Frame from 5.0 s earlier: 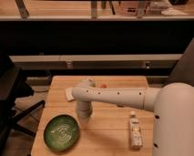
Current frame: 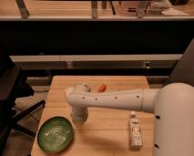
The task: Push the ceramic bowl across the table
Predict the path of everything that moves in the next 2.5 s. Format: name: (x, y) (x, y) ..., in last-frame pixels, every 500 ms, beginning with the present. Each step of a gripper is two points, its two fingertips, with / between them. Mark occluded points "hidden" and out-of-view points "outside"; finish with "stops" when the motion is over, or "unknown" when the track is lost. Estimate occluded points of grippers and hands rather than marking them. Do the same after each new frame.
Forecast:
green ceramic bowl: (55, 135) (55, 135) (55, 135) (55, 135) (50, 137) (44, 139)
robot's right gripper: (78, 127)/(77, 127) (79, 126)/(78, 126) (79, 126)/(77, 125) (77, 127)/(76, 126) (72, 128)/(70, 127) (65, 130)/(64, 130)

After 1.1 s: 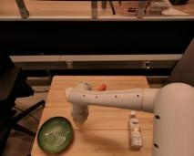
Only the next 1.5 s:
green ceramic bowl: (55, 135) (55, 135) (49, 137) (44, 139)
robot's right gripper: (78, 126)/(77, 125) (76, 127)/(75, 126) (70, 128)/(68, 128) (64, 130)/(63, 130)

